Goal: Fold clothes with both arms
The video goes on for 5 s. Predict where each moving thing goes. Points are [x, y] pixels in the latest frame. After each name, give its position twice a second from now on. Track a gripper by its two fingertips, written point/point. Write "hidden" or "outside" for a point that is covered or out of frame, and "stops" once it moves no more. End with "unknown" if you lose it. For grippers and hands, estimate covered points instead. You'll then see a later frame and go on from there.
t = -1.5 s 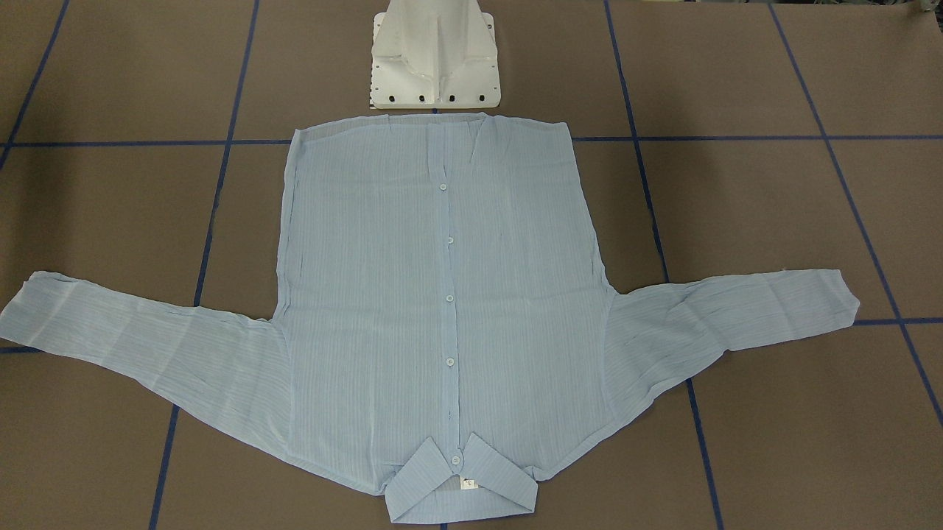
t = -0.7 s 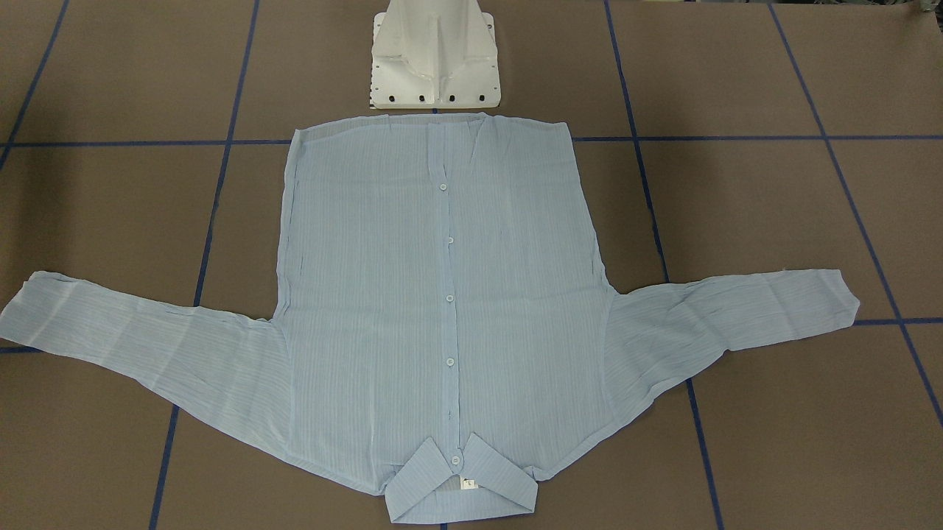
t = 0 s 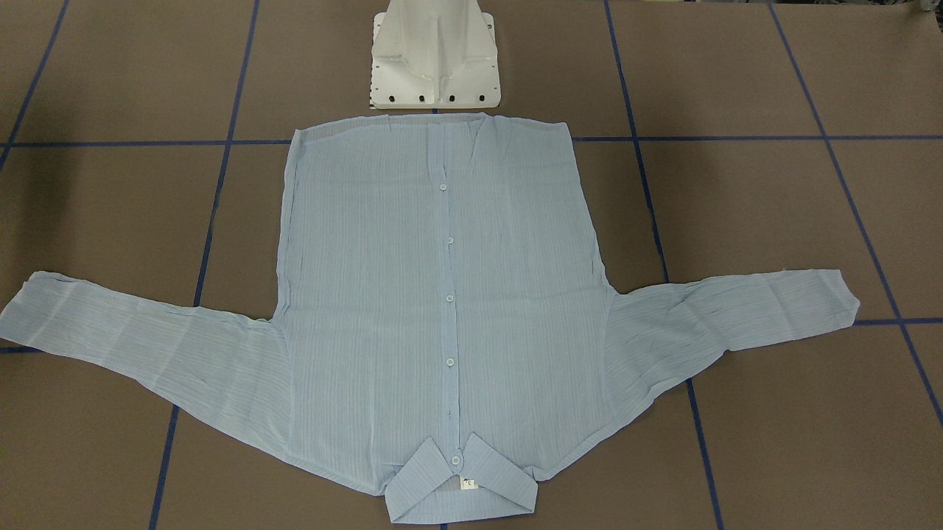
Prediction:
light blue button-up shirt: [436, 318] [436, 318] [436, 318] [436, 318] [436, 318] [436, 318] [438, 318] [440, 318] [445, 317] [456, 315] [467, 312]
robot's right gripper: outside outside [16, 316]/outside [13, 325]/outside [12, 327]/outside [14, 326]/outside [19, 329]/outside [14, 333]/[14, 333] [77, 314]/[76, 314] [263, 291]/[262, 291] [449, 310]/[448, 310]

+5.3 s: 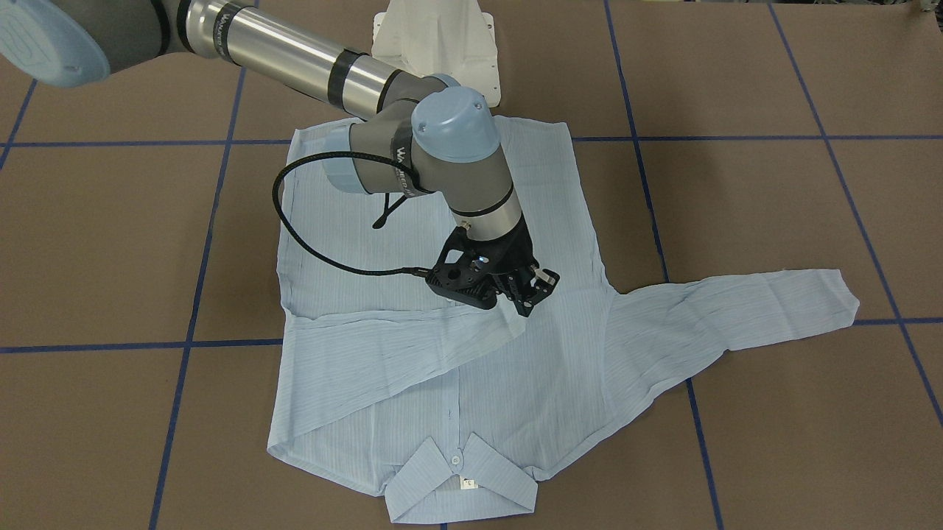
light blue button-up shirt: [474, 311] [474, 311] [474, 311] [474, 311] [474, 311] [474, 311] [473, 311] [472, 311] [461, 311] [451, 310] [448, 310]
robot's left gripper: outside outside outside/[923, 244] [897, 291]/[853, 284] [877, 298]/[838, 292] [863, 305]/[827, 299] [849, 305]/[832, 304] [820, 311]/[820, 311] [723, 306]/[723, 306] [546, 289]/[546, 289] [411, 302]/[410, 302]
robot's right gripper: [524, 312]/[523, 312] [560, 315]/[532, 307] [565, 311]/[513, 296] [517, 317]/[468, 300] [509, 320]/[461, 303] [507, 318]/[459, 301] [502, 318]/[454, 301] [423, 321]/[379, 302] [247, 341]/[203, 324] [126, 331]/[78, 321] [104, 326]/[54, 317]

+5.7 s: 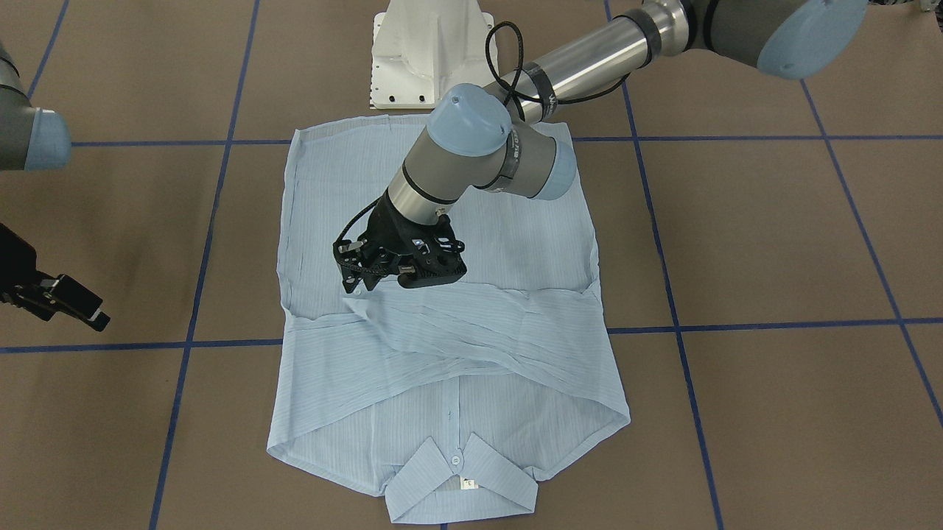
robot's left gripper: [364, 287]/[349, 289] [397, 258]/[355, 259] [472, 226]/[438, 225] [486, 230]/[454, 228] [487, 229]/[454, 227] [488, 231]/[456, 229] [494, 232]/[462, 231] [505, 223]/[469, 222] [528, 169]/[497, 166] [544, 138]/[507, 140] [565, 127]/[530, 133]
robot's right gripper: [104, 325]/[55, 316] [177, 298]/[131, 288] [272, 213]/[232, 203] [297, 158]/[260, 145] [311, 140]/[274, 127] [318, 142]/[285, 130] [302, 144]/[297, 142] [300, 140]/[300, 140] [303, 133]/[303, 133] stops

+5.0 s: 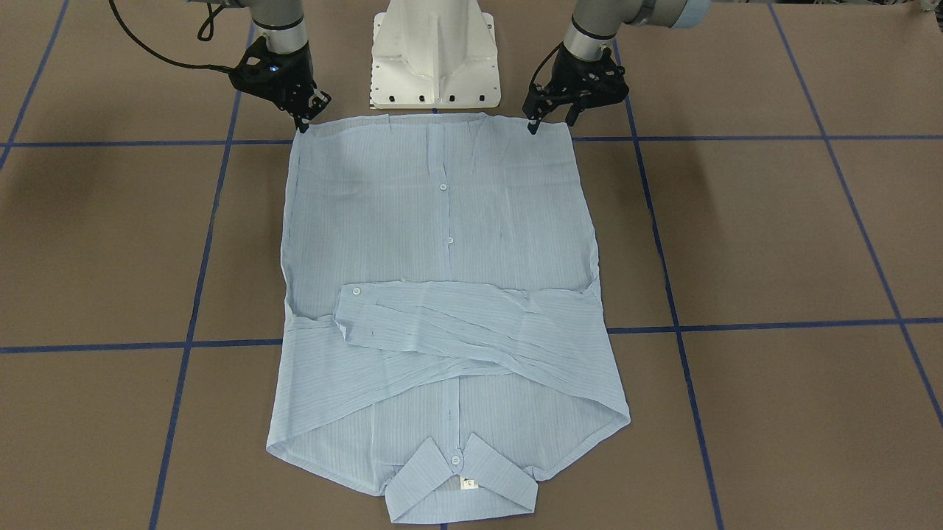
light blue button-up shirt: [443, 309] [443, 309] [443, 309] [443, 307] [443, 299] [442, 292] [443, 305] [446, 334] [447, 348] [448, 353] [448, 359]
robot's left gripper: [566, 127]/[531, 133] [568, 126]/[537, 134] [572, 129]/[544, 137] [560, 131]/[553, 133] [554, 104]/[553, 104] [551, 84]/[551, 84] [555, 126]/[555, 126] [582, 190]/[582, 190] [596, 253]/[596, 253] [615, 312]/[615, 312] [626, 358]/[626, 358]
robot's right gripper: [303, 132]/[303, 132] [305, 131]/[305, 131] [306, 131]/[305, 131] [306, 131]/[306, 131] [305, 125]/[305, 124] [292, 100]/[292, 100] [290, 127]/[290, 127] [288, 192]/[288, 192] [271, 251]/[271, 251] [269, 315]/[268, 314] [273, 366]/[273, 366]

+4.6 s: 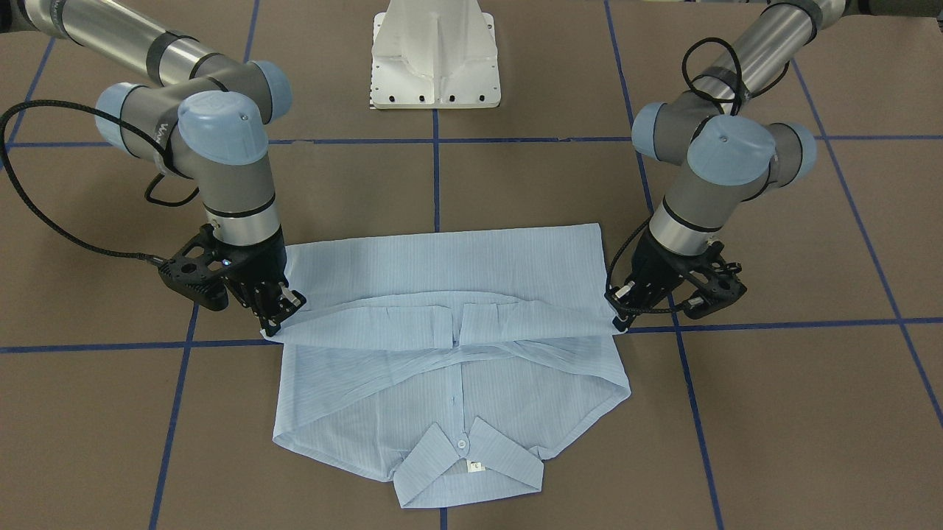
robot's left gripper: [619, 326]/[619, 326] [629, 365]/[629, 365] [635, 377]/[635, 377] [633, 383]/[633, 383] [635, 392]/[635, 392] [644, 394]/[638, 397] [660, 391]/[636, 400] stops
robot's right gripper: [272, 330]/[272, 330] [271, 376]/[271, 376] [263, 402]/[263, 402] [262, 412]/[262, 412] [268, 421]/[268, 421] [276, 429]/[264, 423] [294, 416]/[251, 392] [286, 327]/[247, 307] [299, 305]/[263, 284] [298, 295]/[276, 282] [289, 270]/[289, 269]

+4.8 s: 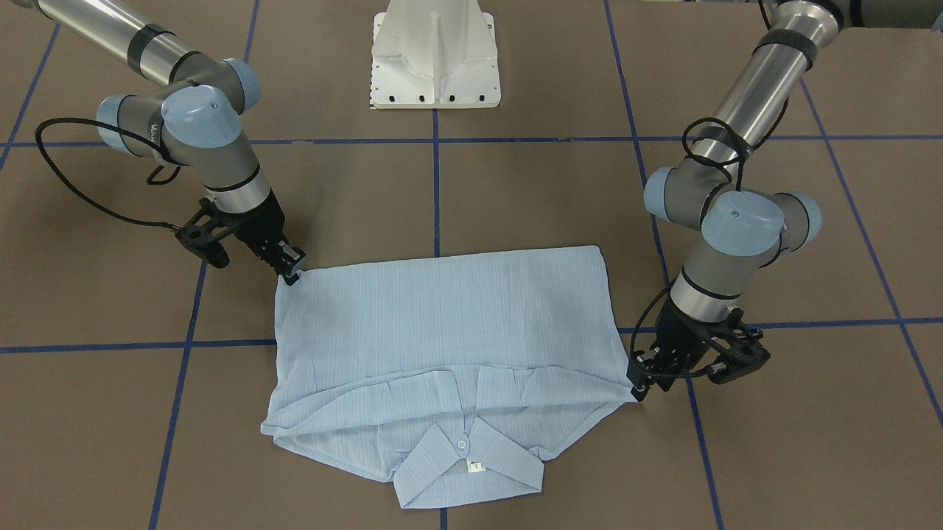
light blue button-up shirt: [446, 368] [426, 344] [390, 283] [365, 230] [358, 206] [358, 206] [358, 206] [370, 218] [397, 244] [423, 270] [438, 284]
robot's left gripper: [661, 389]/[637, 398] [659, 388]/[635, 397] [649, 362]/[625, 368] [621, 296]/[594, 296] [561, 228]/[524, 229] [526, 203]/[496, 214] [516, 203]/[493, 212] [513, 221]/[508, 223] [537, 275]/[537, 275] [558, 387]/[558, 387] [563, 404]/[540, 413]
robot's right gripper: [293, 283]/[287, 279] [279, 250]/[278, 250] [275, 147]/[274, 147] [314, 52]/[312, 51] [325, 56]/[300, 44] [319, 91]/[285, 72] [316, 102]/[283, 82] [316, 104]/[283, 85] [318, 104]/[286, 85] [324, 106]/[291, 87] [346, 126]/[313, 109]

